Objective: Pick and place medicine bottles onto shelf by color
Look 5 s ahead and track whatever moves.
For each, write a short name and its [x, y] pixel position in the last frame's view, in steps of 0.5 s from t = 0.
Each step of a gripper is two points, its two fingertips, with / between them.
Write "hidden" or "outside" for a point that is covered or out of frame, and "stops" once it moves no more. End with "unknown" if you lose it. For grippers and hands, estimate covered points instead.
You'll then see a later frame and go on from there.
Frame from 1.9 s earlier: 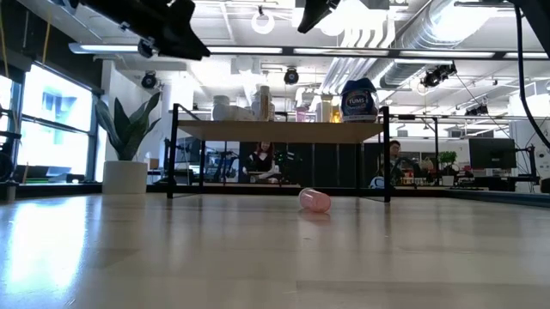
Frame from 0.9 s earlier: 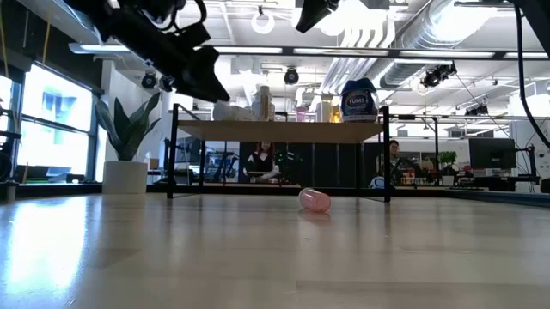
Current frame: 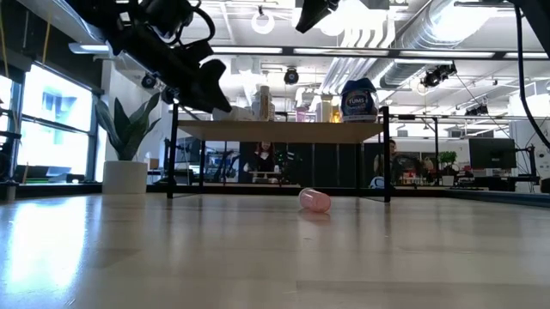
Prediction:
white melatonin bottle: [235, 114] [235, 114] [235, 114] [235, 114] [231, 112] [225, 109] [217, 97] [206, 72] [163, 115] [101, 162] [101, 168]
robot's left gripper: [215, 111]/[228, 110] [217, 113]/[228, 110] [217, 117]/[226, 115] [216, 119]/[223, 117] [215, 112]/[222, 111] [213, 105]/[220, 104] [199, 92]/[205, 91] [193, 62]/[195, 61] [189, 19]/[182, 19] [175, 13]/[166, 8] [153, 38]/[144, 19]
robot's right gripper: [297, 31]/[301, 33] [297, 31]/[301, 33] [297, 31]/[301, 33] [297, 31]/[301, 33] [297, 31]/[301, 33] [297, 31]/[301, 33] [297, 30]/[301, 33] [283, 8]/[287, 20] outside outside outside

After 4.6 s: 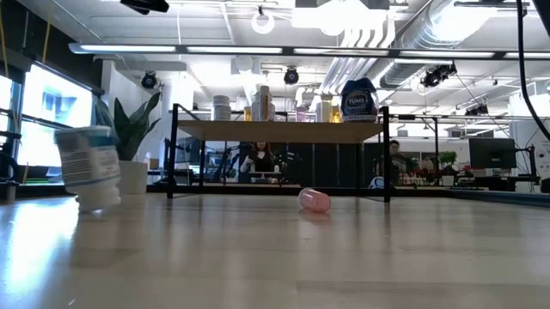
white melatonin bottle: [89, 167] [104, 168] [106, 169] [107, 169] [107, 169] [104, 168] [116, 134] [211, 27] hidden hidden hidden
robot's left gripper: [172, 12]/[161, 5] [147, 48]/[141, 27] [139, 80]/[138, 60] [133, 121]/[143, 104] [122, 150]/[138, 137] [117, 158]/[126, 151] [122, 137]/[126, 125] [213, 33]/[212, 6] outside outside outside

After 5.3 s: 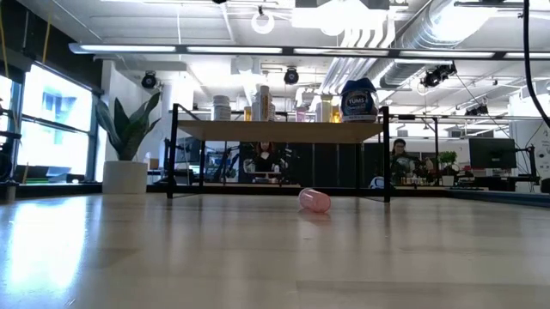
white melatonin bottle: hidden hidden hidden hidden hidden hidden hidden hidden hidden [272, 5] [286, 22]
robot's left gripper: outside outside outside outside outside outside outside outside outside outside [246, 6]/outside
robot's right gripper: outside outside outside outside outside outside outside outside outside outside [286, 2]/[296, 6]

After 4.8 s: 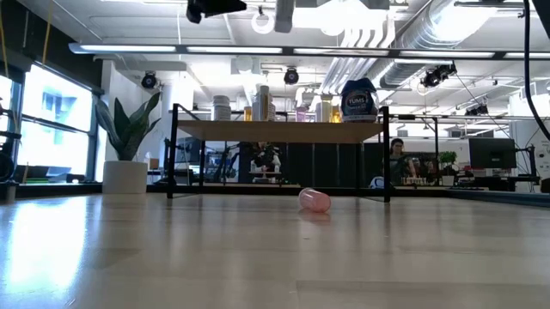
white melatonin bottle: [284, 11] [289, 38] [306, 47] [333, 40] [371, 29] [329, 17] [297, 55] [290, 88] [289, 102] [291, 103] [293, 104]
robot's left gripper: [245, 7]/outside outside [233, 6]/outside [232, 9]/outside [231, 9]/[241, 0] [230, 12]/[241, 4] [220, 36]/[231, 31] [217, 40]/[228, 35] stops
robot's right gripper: outside [282, 22]/[292, 25] [296, 36]/[306, 37] [321, 33]/[329, 31] [357, 16]/[367, 15] outside/[339, 6] [290, 38]/[298, 43] [282, 70]/[290, 73] [280, 85]/[288, 87] [283, 91]/[291, 92] [287, 93]/[295, 94]

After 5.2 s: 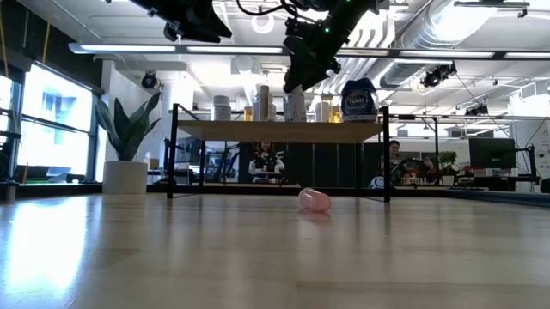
pink pill bottle: [315, 201] [315, 201] [315, 201] [315, 201] [315, 201] [315, 201] [315, 201] [315, 201] [315, 201] [315, 201] [303, 187]
robot's left gripper: [218, 39]/[229, 35] [217, 43]/[227, 39] [212, 47]/[222, 43] [209, 41]/[219, 38] [209, 40]/[217, 34] [187, 64]/[192, 54] [165, 56]/[165, 38] [151, 56]/[149, 37] [151, 54]/[148, 35] [152, 55]/[149, 36] [148, 53]/[143, 32]
robot's right gripper: [287, 93]/[296, 95] [288, 88]/[298, 89] [286, 85]/[296, 87] [282, 42]/[294, 52] outside/[285, 17] [282, 26]/[304, 49] [282, 67]/[309, 86] [288, 135]/[319, 146] [299, 183]/[329, 187] [312, 215]/[338, 215] [316, 208]/[327, 208]

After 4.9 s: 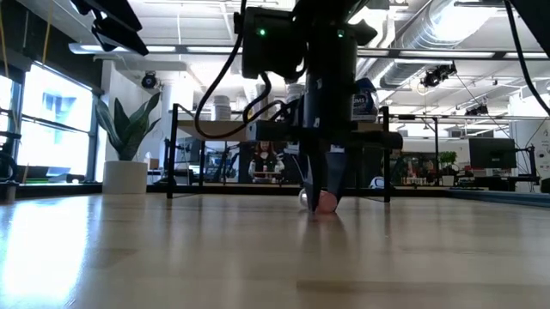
pink pill bottle: [318, 201] [242, 130] [196, 35] [183, 13] [179, 9] [176, 6] [175, 7] [174, 7] [171, 14] [164, 30] [157, 47]
robot's left gripper: [150, 55]/[146, 35] [143, 47]/[130, 22] [150, 27]/outside [177, 10]/outside [182, 27]/outside [180, 20]/[171, 4] [184, 14]/outside [181, 16]/[173, 3] [181, 16]/[173, 4] [178, 26]/[170, 15] [164, 52]/[157, 44]
robot's right gripper: [321, 213]/[332, 212] [249, 145]/[260, 149] [192, 33]/[199, 43] [178, 11]/[185, 21] [177, 9]/[183, 20] [177, 10]/[184, 20] [177, 8]/[184, 19] [177, 9]/[183, 20] [176, 9]/[185, 23] [180, 15]/[200, 42] [193, 22]/[214, 45]

